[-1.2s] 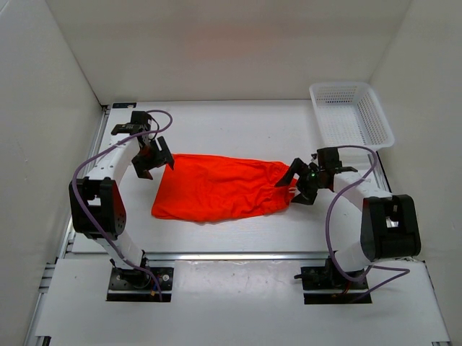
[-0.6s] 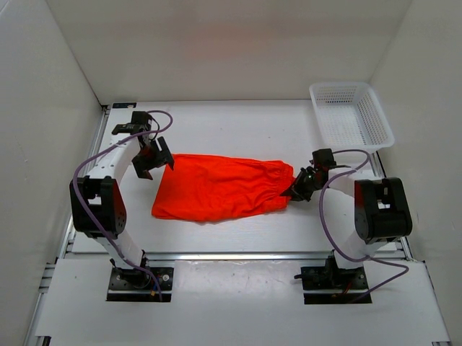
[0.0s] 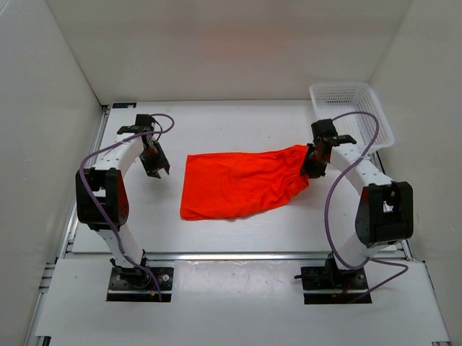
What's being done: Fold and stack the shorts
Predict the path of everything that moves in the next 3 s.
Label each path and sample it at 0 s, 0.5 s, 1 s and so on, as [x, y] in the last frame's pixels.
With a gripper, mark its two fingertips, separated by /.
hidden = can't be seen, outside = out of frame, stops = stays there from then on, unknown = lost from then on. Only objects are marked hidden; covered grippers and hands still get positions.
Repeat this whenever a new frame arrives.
orange shorts: [239, 182] [237, 180] [225, 184] [214, 188] [210, 188] [209, 187] [204, 185]
robot's left gripper: [160, 177]/[168, 173] [183, 189]/[183, 189] [186, 189]/[186, 189] [176, 191]/[184, 187] [151, 169]/[159, 164] [201, 178]/[201, 178] [188, 165]/[195, 163]
robot's right gripper: [301, 175]/[305, 177] [275, 157]/[279, 156] [235, 164]/[239, 163] [185, 178]/[207, 169] [233, 169]/[256, 168] [250, 177]/[273, 178] [262, 173]/[286, 174]

